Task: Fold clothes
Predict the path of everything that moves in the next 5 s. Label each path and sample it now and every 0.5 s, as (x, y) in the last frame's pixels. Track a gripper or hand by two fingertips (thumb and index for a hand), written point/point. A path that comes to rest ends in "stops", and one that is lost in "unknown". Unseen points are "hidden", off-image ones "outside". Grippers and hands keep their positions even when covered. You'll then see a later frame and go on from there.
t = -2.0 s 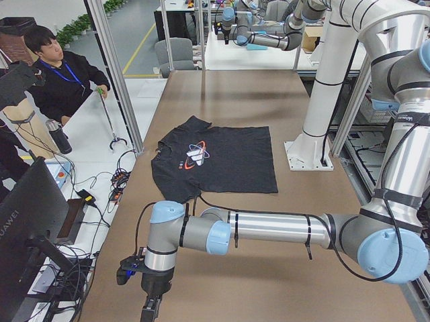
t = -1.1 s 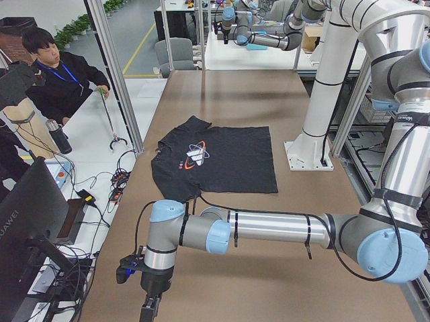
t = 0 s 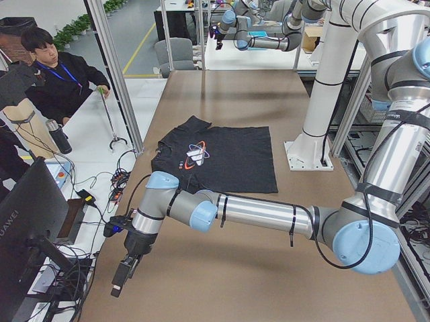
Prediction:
left gripper: (114, 296)/(127, 278) (118, 268)/(132, 253) (135, 243)/(146, 231) (153, 218)/(159, 208) (159, 213)/(164, 205) (163, 212)/(168, 205) (168, 211)/(172, 205) (169, 204)/(171, 200) (169, 197)/(171, 195) (180, 176)/(181, 175) (192, 153)/(194, 151)
right gripper: (216, 50)/(220, 48) (214, 56)/(217, 54) (206, 75)/(209, 72) (199, 93)/(201, 90) (197, 98)/(200, 95) (197, 101)/(199, 98) (196, 104)/(199, 101) stops
hand on the right: (100, 91)/(105, 96) (100, 90)/(105, 96) (99, 89)/(105, 93) (98, 87)/(105, 90) (100, 90)/(107, 92) (102, 92)/(108, 95) (105, 95)/(109, 98) (105, 96)/(110, 98) (105, 96)/(110, 99) (100, 88)/(104, 92) (94, 78)/(97, 84)

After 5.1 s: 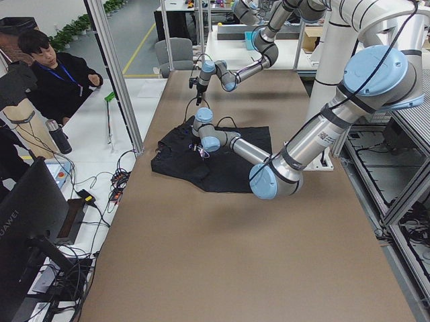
left gripper: (194, 150)/(196, 148) (193, 149)/(194, 147) (191, 149)/(193, 147) (191, 149)/(193, 147) (191, 149)/(193, 147) (191, 149)/(193, 147) (190, 150)/(191, 147) (186, 151)/(188, 148) (183, 153)/(185, 149) (180, 155)/(183, 150) (178, 157)/(181, 151)
right gripper: (197, 105)/(200, 102) (195, 108)/(198, 105) (195, 111)/(197, 108) (197, 115)/(199, 112) (195, 117)/(198, 114) (194, 117)/(195, 115) (191, 116)/(193, 115) (188, 114)/(189, 113) (185, 112)/(186, 111) (185, 117)/(186, 115) (188, 126)/(190, 124)
hand on the right: (93, 76)/(96, 83) (81, 67)/(80, 71) (73, 61)/(70, 65) (76, 67)/(73, 71) (76, 68)/(73, 72) (76, 68)/(73, 72) (76, 68)/(73, 72) (77, 69)/(74, 73) (78, 70)/(75, 73) (86, 75)/(85, 78) (100, 83)/(102, 85)

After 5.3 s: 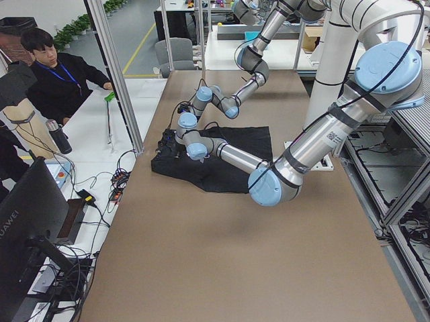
left gripper: (176, 158)/(179, 152) (177, 157)/(180, 151) (186, 159)/(189, 153) (213, 168)/(215, 161) (241, 176)/(241, 170) (261, 184)/(260, 178) (271, 192)/(269, 185) (278, 197)/(276, 191) (277, 194)/(275, 191) stops
right gripper: (190, 131)/(191, 130) (191, 131)/(193, 129) (198, 130)/(200, 128) (217, 127)/(220, 125) (237, 124)/(241, 121) (251, 122)/(255, 119) (257, 121)/(261, 119) (261, 121)/(266, 119) stops
hand on the right: (109, 88)/(113, 90) (108, 90)/(112, 92) (108, 91)/(112, 93) (107, 90)/(111, 93) (107, 89)/(110, 93) (106, 88)/(110, 92) (105, 88)/(110, 92) (105, 87)/(110, 91) (102, 84)/(107, 88) (93, 72)/(98, 76) (89, 71)/(91, 75)

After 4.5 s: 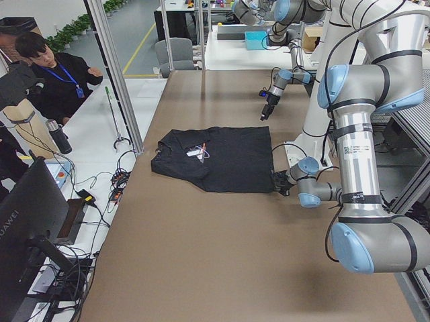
black printed T-shirt: (216, 158) (216, 158) (216, 158) (216, 158) (216, 158) (215, 158) (214, 157) (226, 156) (238, 154) (245, 154) (240, 155)
left gripper: (275, 192)/(275, 191) (275, 192)/(275, 191) (275, 192)/(275, 191) (275, 192)/(275, 190) (275, 191)/(274, 190) (274, 188)/(273, 187) (270, 175)/(270, 174) (273, 164)/(272, 162) (275, 152)/(275, 150) (271, 147)/(271, 145) (253, 155)/(253, 153)
right gripper: (261, 121)/(266, 119) (263, 123)/(267, 122) (266, 125)/(268, 124) (267, 127)/(269, 126) (268, 126)/(269, 126) (268, 125)/(269, 124) (265, 118)/(266, 118) (273, 109)/(275, 108) (282, 100)/(284, 99) (282, 95)/(284, 94) (263, 99)/(265, 98)
hand on the right: (93, 72)/(99, 76) (89, 71)/(92, 75) (85, 70)/(84, 74) (81, 69)/(78, 73) (81, 72)/(78, 76) (84, 76)/(82, 78) (96, 82)/(100, 82) (89, 78)/(90, 79) (81, 74)/(79, 75) (77, 74)/(73, 76) (81, 83)/(80, 84)

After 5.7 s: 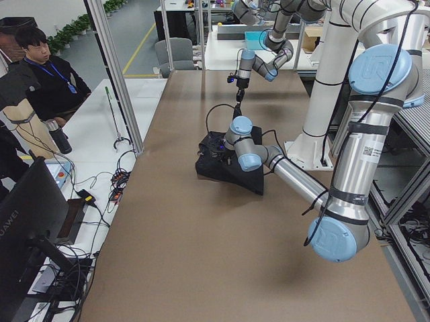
black printed T-shirt: (232, 156) (230, 158) (229, 159) (229, 160) (229, 160) (229, 160) (229, 160) (229, 160) (229, 159) (222, 157) (213, 155)
left gripper: (228, 165)/(229, 164) (211, 173)/(212, 171) (209, 178)/(211, 174) (207, 183)/(210, 177) (229, 197)/(231, 190) (243, 203)/(245, 196) (246, 201)/(248, 195) (249, 200)/(250, 197) (249, 199)/(250, 197) (225, 190)/(226, 189) (195, 179)/(197, 178)
right gripper: (238, 104)/(239, 103) (228, 111)/(230, 110) (226, 114)/(228, 112) (223, 117)/(225, 114) stops
hand on the right: (87, 95)/(89, 95) (87, 95)/(89, 95) (87, 95)/(89, 95) (87, 95)/(89, 95) (86, 94)/(89, 94) (84, 91)/(88, 94) (85, 90)/(89, 94) (89, 88)/(91, 92) (88, 86)/(90, 91) (86, 88)/(89, 93) (84, 91)/(87, 96)
hand on the left: (65, 120)/(62, 125) (65, 120)/(62, 125) (65, 120)/(62, 125) (65, 120)/(62, 125) (65, 120)/(62, 125) (66, 118)/(64, 123) (73, 106)/(74, 112) outside outside outside outside

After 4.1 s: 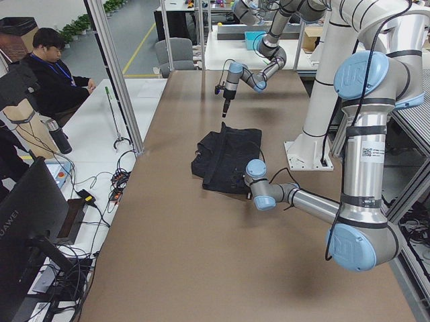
black printed T-shirt: (229, 159) (220, 157) (211, 154) (205, 153) stops
left gripper: (249, 199)/(250, 197) (219, 188)/(220, 186) (189, 177)/(191, 175) (168, 166)/(170, 165) (162, 156)/(164, 154) (158, 159)/(161, 155) (157, 165)/(160, 159) (160, 166)/(163, 160) (162, 167)/(165, 161) stops
right gripper: (223, 117)/(225, 114) (223, 118)/(225, 114) (223, 118)/(225, 115) (223, 118)/(225, 115) (223, 119)/(225, 115) (218, 125)/(220, 122) (213, 131)/(215, 128) (212, 133)/(214, 130) (211, 135)/(213, 133) (211, 134)/(213, 132) (212, 131)/(214, 129)
hand on the right: (88, 85)/(90, 91) (86, 88)/(89, 93) (83, 92)/(87, 96) (83, 93)/(87, 97) (85, 91)/(90, 93) (87, 85)/(92, 88) (84, 78)/(88, 81) (73, 74)/(76, 74) (63, 69)/(63, 68) (60, 69)/(61, 66) (63, 71)/(65, 68)

